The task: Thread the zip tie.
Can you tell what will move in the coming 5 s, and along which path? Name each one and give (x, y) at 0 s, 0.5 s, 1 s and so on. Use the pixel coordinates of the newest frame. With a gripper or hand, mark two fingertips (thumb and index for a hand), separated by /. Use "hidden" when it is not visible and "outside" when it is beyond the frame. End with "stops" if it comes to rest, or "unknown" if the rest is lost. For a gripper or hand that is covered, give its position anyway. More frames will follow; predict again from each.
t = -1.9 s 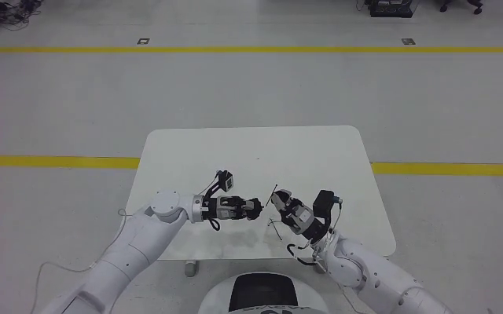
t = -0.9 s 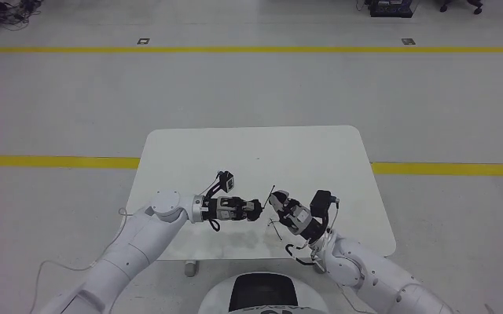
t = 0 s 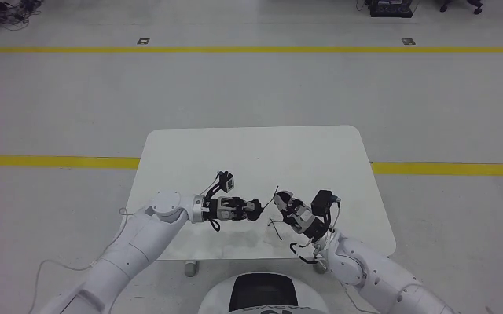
black zip tie: (271, 199) (269, 200) (267, 201) (265, 202) (261, 200) (257, 196) (253, 192) (253, 191) (253, 189) (260, 188) (267, 187)
robot's left gripper: (261, 208)/(261, 208) (262, 208)/(262, 208) (262, 209)/(262, 208) (262, 208)/(262, 208) (259, 204)/(259, 204) (257, 201)/(257, 200) (252, 199)/(252, 199) (253, 197)/(253, 197) (252, 197)/(251, 196) (254, 198)/(254, 197) (268, 194)/(268, 194)
robot's right gripper: (273, 195)/(274, 194) (269, 198)/(270, 198) (264, 201)/(264, 201) (264, 201)/(264, 201) (262, 211)/(276, 194) (261, 216)/(281, 194) (278, 186)/(276, 195) (289, 181)/(280, 197) (310, 198)/(288, 219) (309, 196)/(288, 218) (308, 186)/(283, 211)

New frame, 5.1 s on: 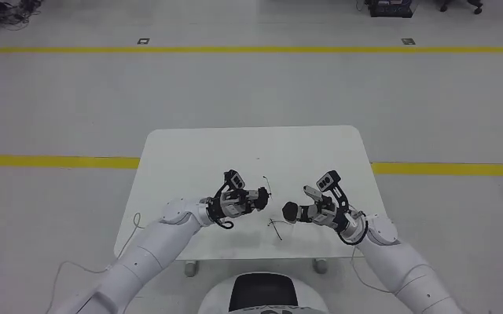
robot's left gripper: (268, 194)/(268, 194) (272, 193)/(272, 193) (275, 193)/(275, 193) (278, 192)/(278, 192) (275, 191)/(275, 190) stops
robot's right gripper: (308, 186)/(282, 211) (301, 181)/(278, 207) (301, 179)/(275, 206) (299, 178)/(273, 206) (302, 177)/(274, 206) (313, 173)/(278, 204) (311, 173)/(277, 205) (290, 181)/(275, 197) (284, 186)/(274, 196) (282, 188)/(276, 195) (279, 190)/(276, 194)

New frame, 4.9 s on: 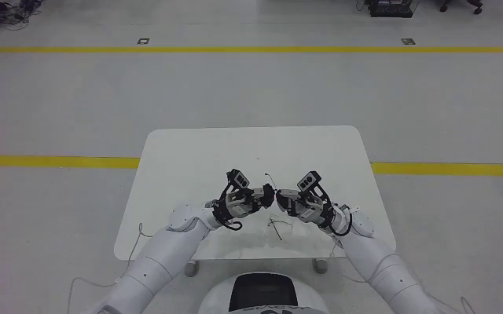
black zip tie: (272, 183) (276, 184) (276, 188) (277, 189) stops

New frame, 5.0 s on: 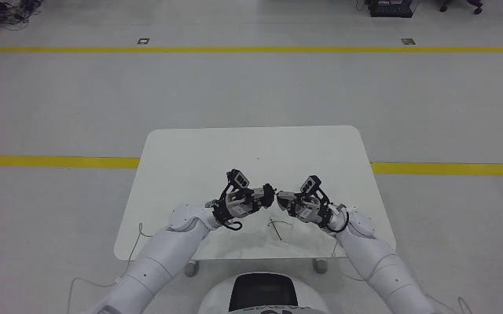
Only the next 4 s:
black zip tie: (277, 192) (276, 193) (274, 195) (269, 195) (261, 190) (259, 187) (259, 188) (261, 191) (264, 190)
robot's left gripper: (274, 190)/(273, 190) (274, 190)/(273, 190) (274, 190)/(273, 190) (274, 190)/(273, 190) (259, 180)/(259, 180) (258, 178)/(258, 177) (259, 179)/(258, 179) (261, 182)/(260, 182) (263, 179)/(263, 179)
robot's right gripper: (276, 193)/(276, 194) (275, 194)/(274, 194) (278, 194)/(277, 196) (306, 176)/(280, 206) (313, 180)/(292, 200) (318, 177)/(302, 195) (327, 175)/(312, 190) stops

